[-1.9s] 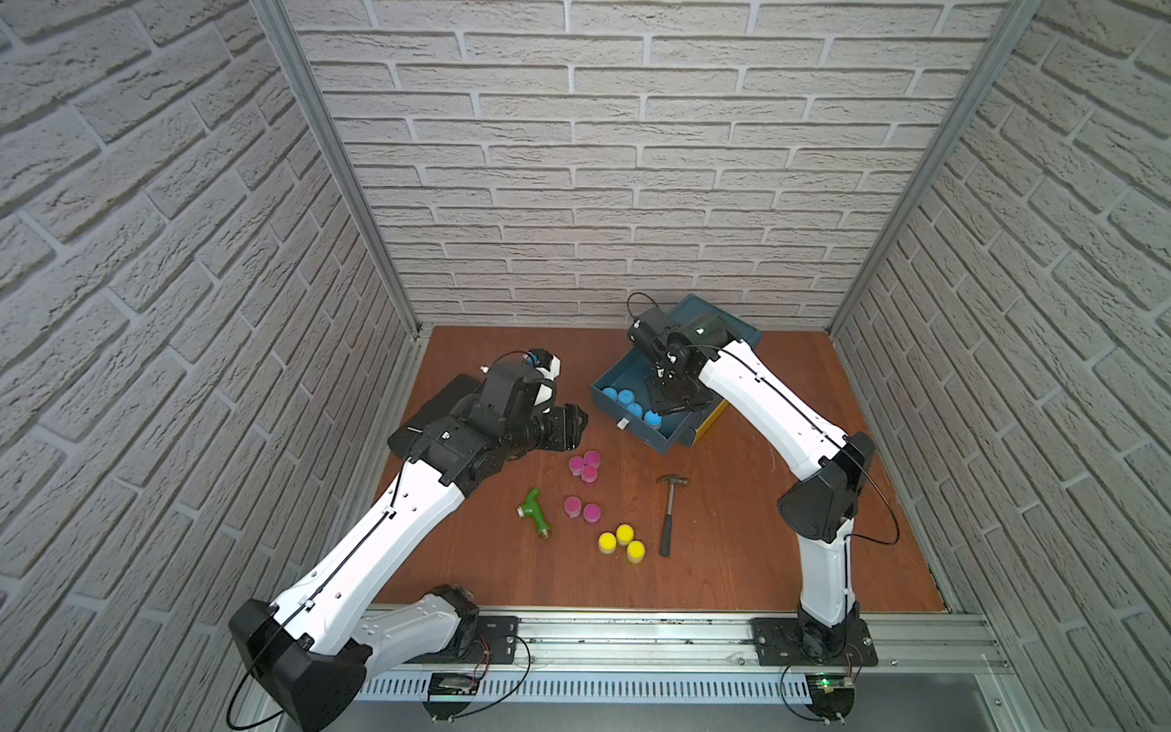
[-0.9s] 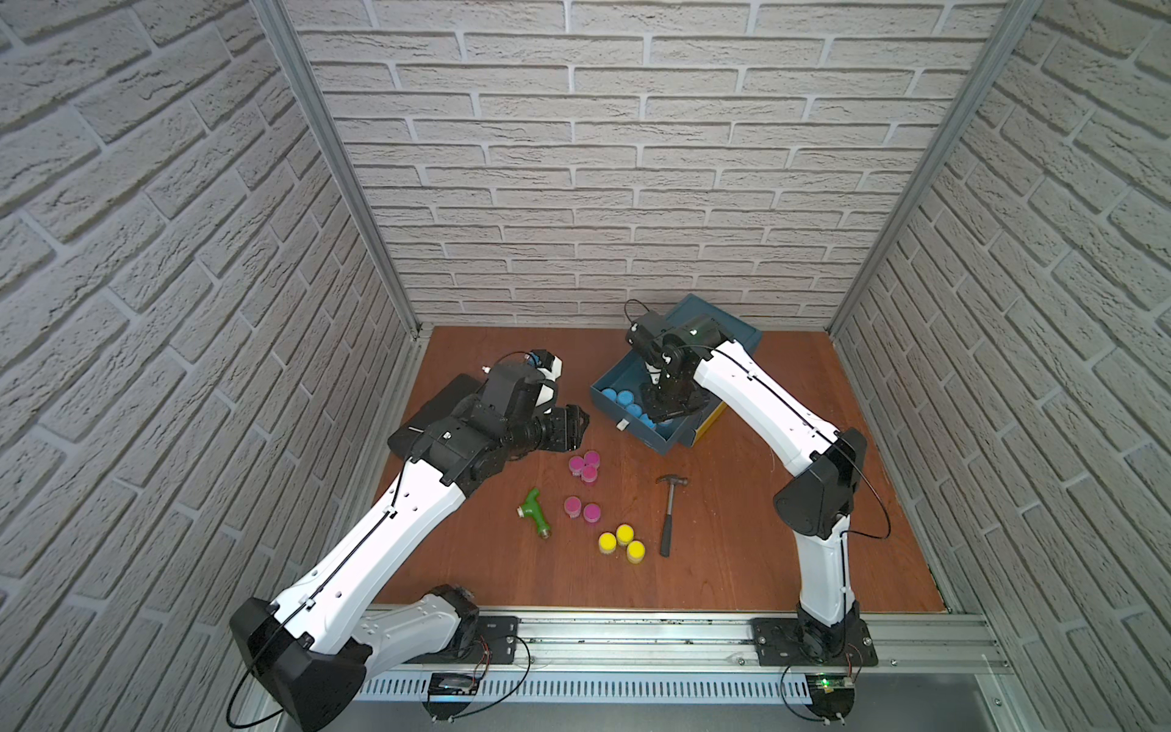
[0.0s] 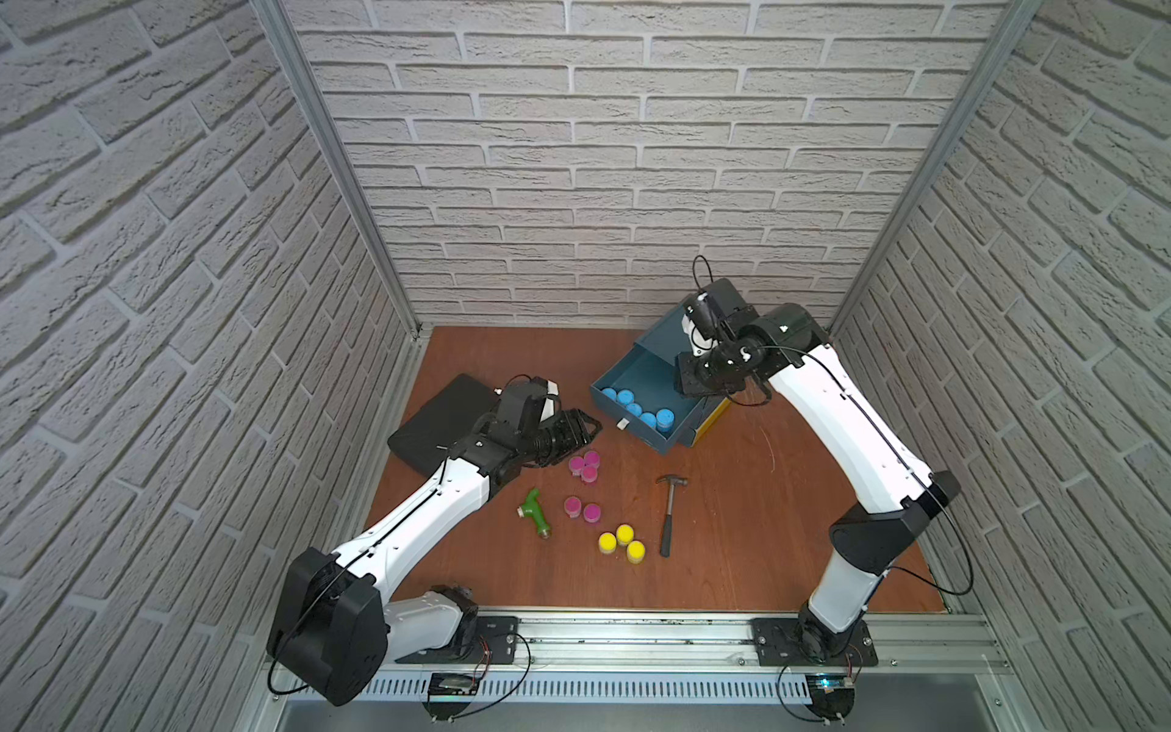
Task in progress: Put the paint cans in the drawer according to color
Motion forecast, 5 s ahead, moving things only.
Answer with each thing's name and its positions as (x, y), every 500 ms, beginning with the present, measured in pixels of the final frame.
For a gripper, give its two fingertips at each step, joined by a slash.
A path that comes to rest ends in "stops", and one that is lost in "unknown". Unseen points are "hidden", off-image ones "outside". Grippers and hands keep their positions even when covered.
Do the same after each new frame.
teal top drawer: (648, 399) (648, 399) (648, 399) (648, 399) (651, 395) (661, 383) (674, 369) (682, 361) stops
blue paint can: (626, 397) (626, 397) (626, 397) (626, 397) (629, 393) (640, 379) (651, 368) hidden hidden hidden hidden
blue paint can: (635, 410) (635, 410) (635, 410) (635, 410) (637, 405) (648, 390) (659, 379) hidden hidden hidden hidden
blue paint can: (648, 419) (648, 419) (648, 419) (648, 419) (651, 415) (662, 400) (673, 388) hidden hidden hidden hidden
blue paint can: (664, 419) (664, 419) (664, 419) (664, 419) (666, 415) (677, 401) (688, 390) hidden hidden hidden hidden
robot's left gripper: (582, 440)/(601, 427) (605, 431)/(615, 416) (616, 434)/(623, 422) (624, 426)/(624, 425) (624, 417)/(625, 416) (634, 402)/(635, 400) (654, 383)/(655, 381) (663, 375)/(664, 374) (650, 394)/(662, 377) (641, 415)/(653, 399) (653, 405)/(663, 392)
robot's right gripper: (676, 386)/(697, 385) (681, 384)/(701, 384) (681, 388)/(701, 388) (681, 390)/(701, 390) (683, 389)/(702, 389) (687, 385)/(706, 386) (699, 379)/(717, 380) (710, 378)/(728, 380) stops

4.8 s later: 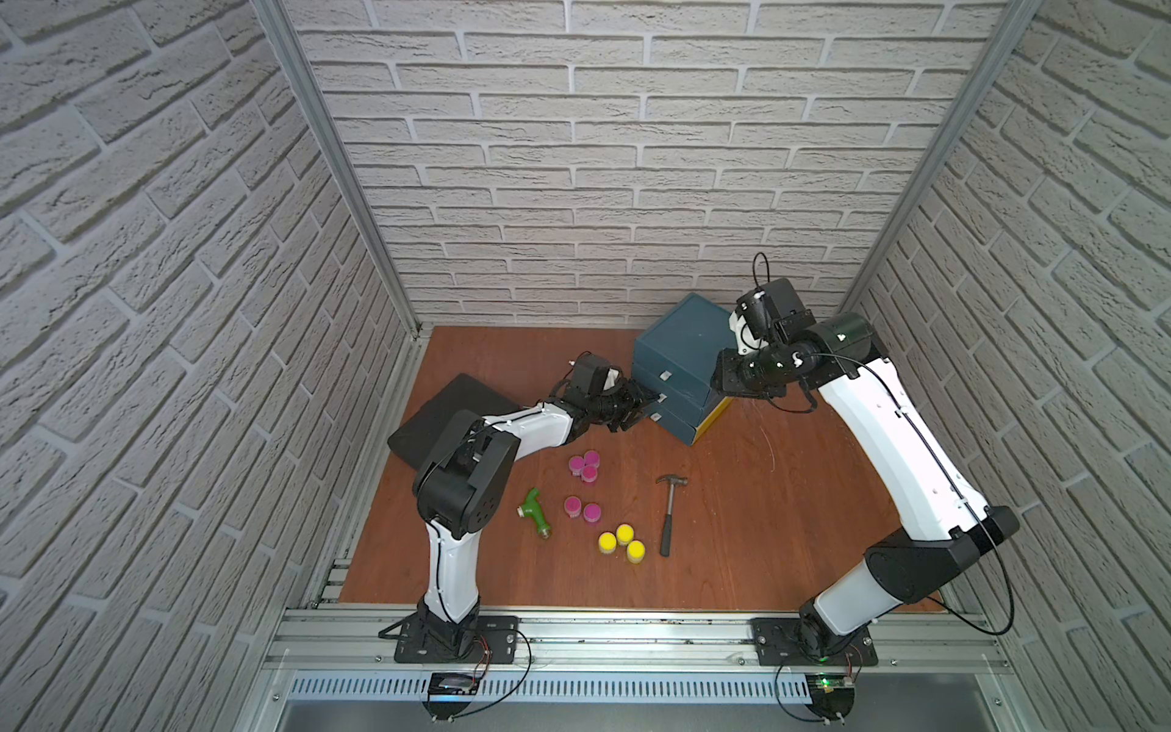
teal middle drawer: (677, 388) (677, 388) (677, 388) (662, 403) (654, 414) stops
robot's left gripper: (649, 412)/(660, 398) (657, 403)/(664, 394) (660, 400)/(661, 399) (641, 421)/(642, 420) (630, 440)/(632, 439) (628, 445)/(629, 444) (625, 448)/(626, 447) (617, 455)/(629, 444) (591, 456)/(610, 445) (560, 468)/(585, 460) (556, 466)/(581, 457)

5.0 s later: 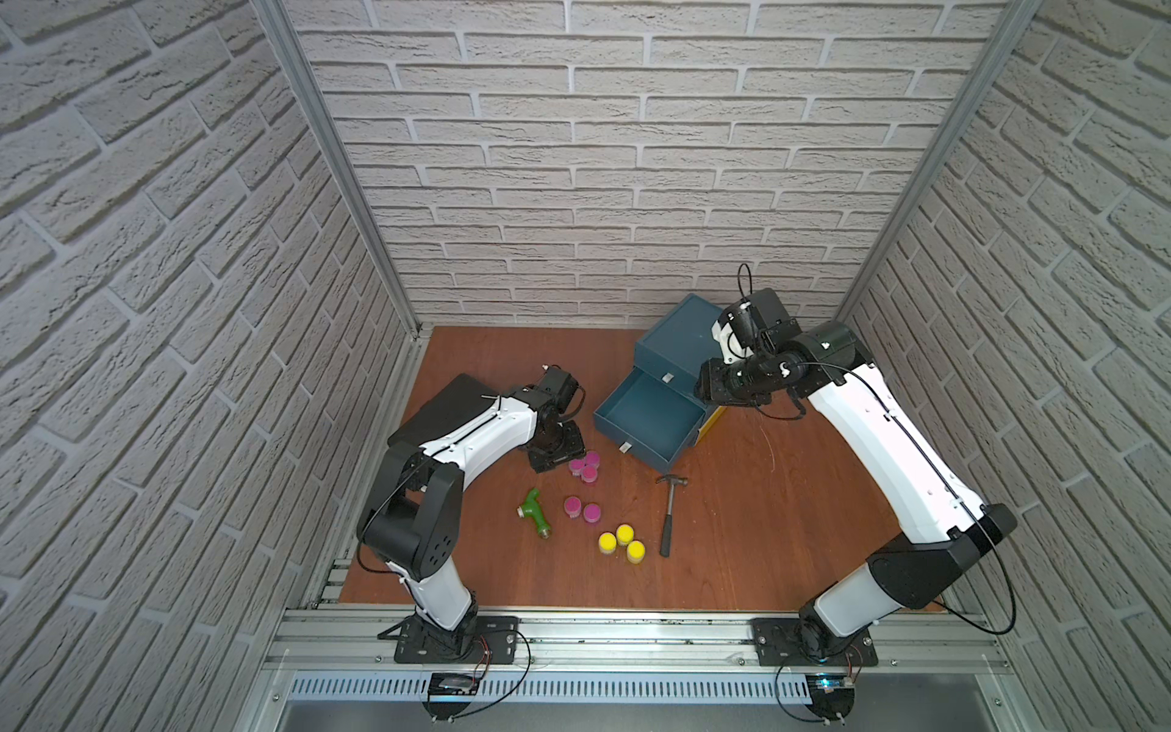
pink paint can: (576, 465) (576, 465) (576, 465) (576, 465) (576, 465) (576, 465) (576, 461) (570, 433) (564, 404) (607, 403) (621, 410)
robot's left gripper: (556, 467)/(581, 457) (575, 446)/(599, 452) (579, 447)/(602, 457) (574, 444)/(601, 452) (542, 458)/(570, 447) (556, 468)/(575, 446) (568, 481)/(584, 460) (568, 478)/(577, 466) (560, 410)/(572, 398) (610, 401)/(622, 391) (617, 412)/(629, 402)
robot's right gripper: (695, 393)/(717, 394) (699, 397)/(721, 398) (699, 397)/(721, 398) (699, 397)/(721, 398) (699, 401)/(721, 402) (698, 401)/(720, 402) (698, 402)/(720, 403) (698, 404)/(720, 405) (700, 403)/(722, 404) (720, 381)/(742, 382) (732, 370)/(754, 371)

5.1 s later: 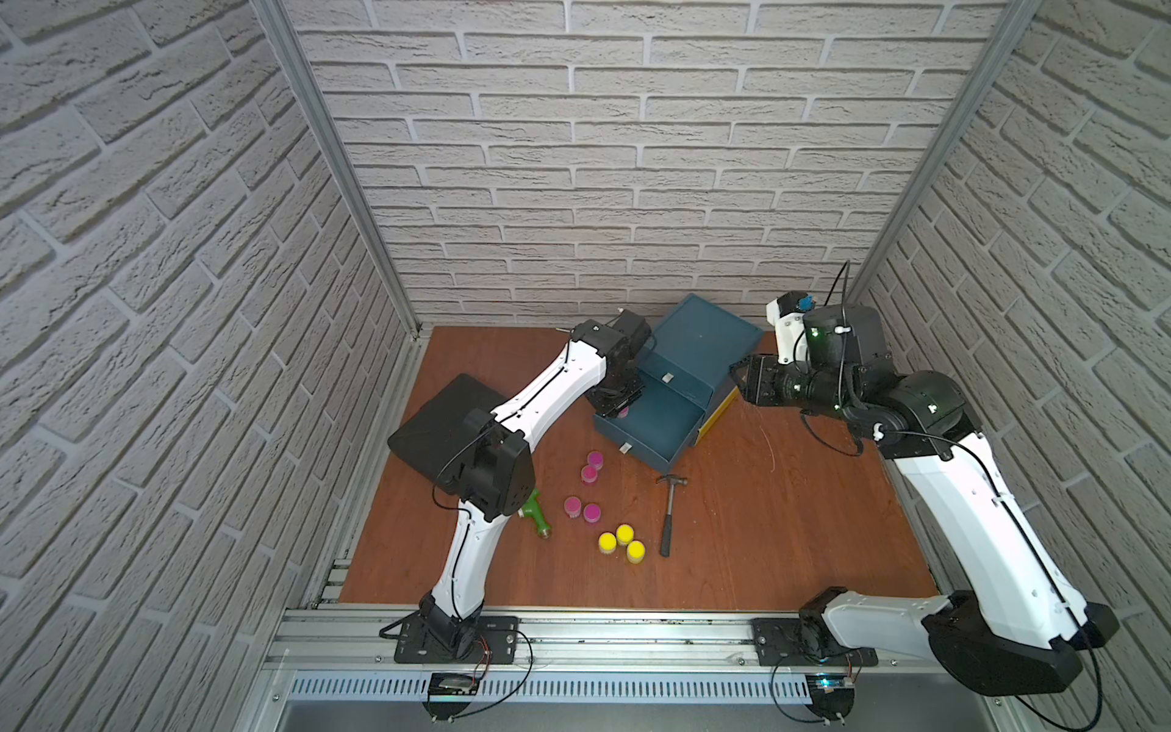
pink paint can: (573, 507) (573, 507) (573, 507) (573, 507) (573, 507) (573, 507) (573, 507) (573, 501) (574, 472) (606, 437) (633, 410)
robot's left gripper: (616, 414)/(629, 405) (616, 417)/(628, 406) (615, 422)/(630, 409) (607, 388)/(628, 372) (536, 486)/(558, 464) (558, 491)/(581, 468) (564, 516)/(588, 494) (566, 518)/(579, 504) (563, 485)/(575, 473) (607, 395)/(620, 384) (628, 412)/(642, 403)

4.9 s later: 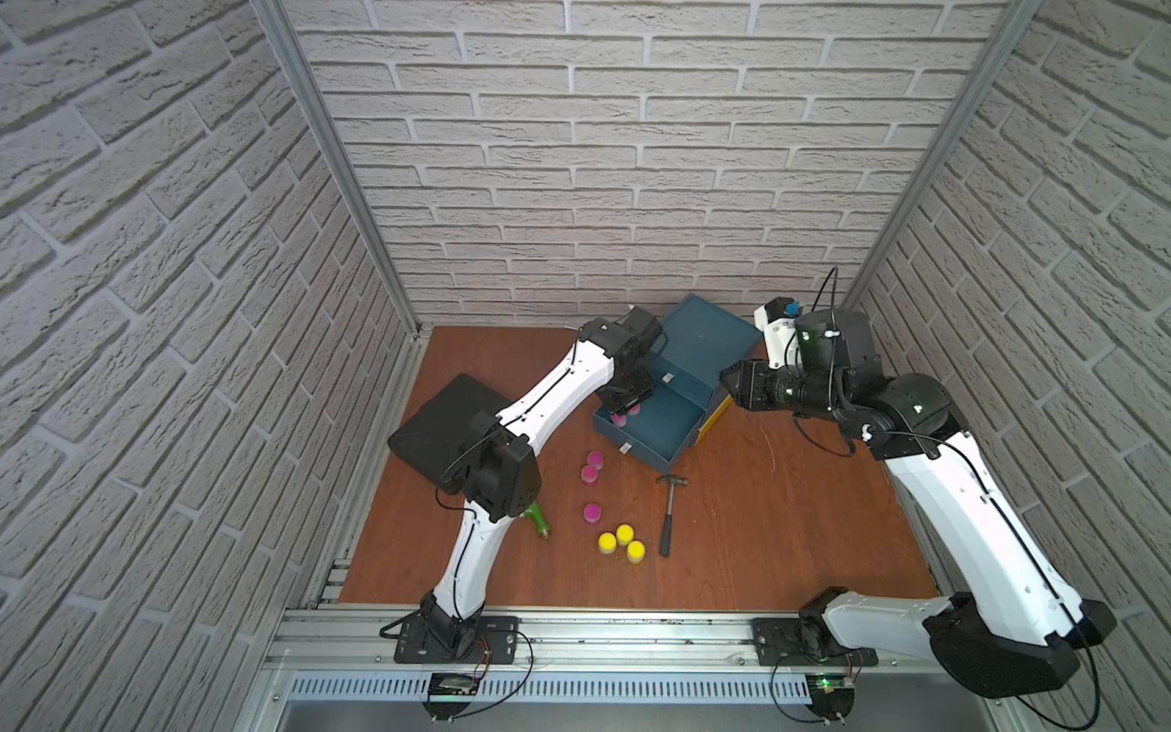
pink paint can: (591, 512) (591, 512) (591, 512) (591, 512) (591, 512) (591, 512) (591, 512) (594, 488) (598, 457) (615, 430) (651, 408)
robot's left gripper: (627, 411)/(640, 401) (627, 420)/(641, 412) (622, 425)/(643, 412) (611, 404)/(634, 389) (541, 469)/(567, 448) (571, 510)/(601, 490) (577, 520)/(604, 501) (579, 524)/(598, 511) (577, 512)/(591, 502) (614, 407)/(629, 396) (648, 410)/(662, 401)

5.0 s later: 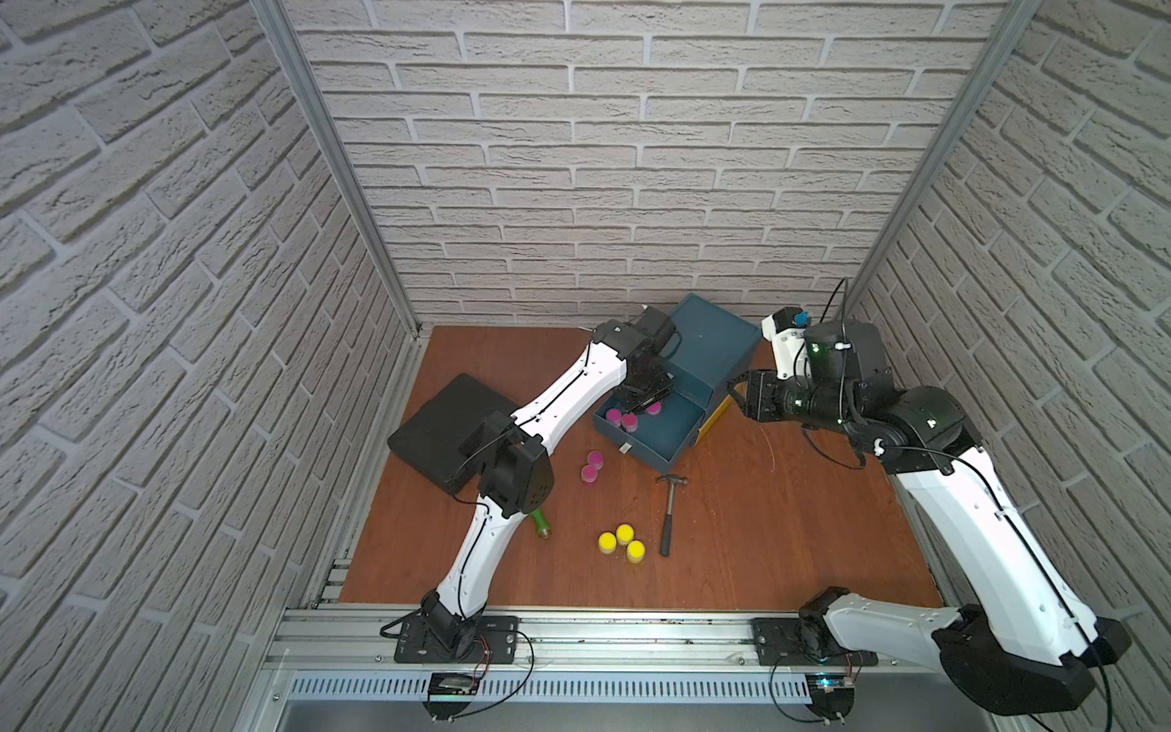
pink paint can: (653, 406) (649, 434) stops
robot's left gripper: (648, 411)/(662, 402) (643, 438)/(658, 430) (638, 438)/(655, 427) (631, 427)/(652, 414) (557, 436)/(585, 415) (567, 497)/(598, 482) (576, 488)/(603, 474) (573, 487)/(598, 474) (567, 485)/(586, 474) (567, 486)/(580, 478) (573, 423)/(586, 412)

